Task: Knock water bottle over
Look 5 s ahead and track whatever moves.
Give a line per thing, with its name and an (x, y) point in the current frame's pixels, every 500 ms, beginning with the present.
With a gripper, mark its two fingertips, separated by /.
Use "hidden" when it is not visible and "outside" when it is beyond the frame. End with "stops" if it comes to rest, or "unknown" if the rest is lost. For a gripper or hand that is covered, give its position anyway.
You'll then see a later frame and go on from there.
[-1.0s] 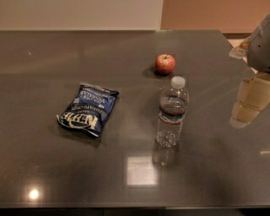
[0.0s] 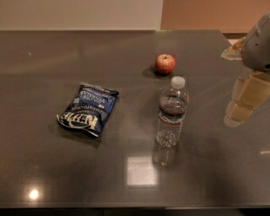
clear plastic water bottle: (172, 113) (172, 113) (172, 113) (172, 113) (172, 113) (174, 108) (181, 96) (186, 96) (193, 100) (193, 108) (192, 114)
robot gripper with beige fingers: (229, 124)/(223, 56) (212, 127)/(204, 62) (194, 131)/(187, 69) (180, 134)/(174, 77) (169, 128)/(165, 88) (166, 112)/(168, 89) (172, 99)/(173, 78) (176, 102)/(175, 80) (184, 107)/(179, 84) (183, 116)/(177, 92) (181, 124)/(174, 100)

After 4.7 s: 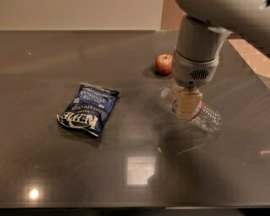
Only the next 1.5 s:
clear plastic water bottle: (192, 110) (191, 116) (188, 121) (194, 132)
robot gripper with beige fingers: (182, 119)/(175, 95) (180, 127)/(173, 103) (181, 142)/(165, 100) (184, 149)/(163, 98)

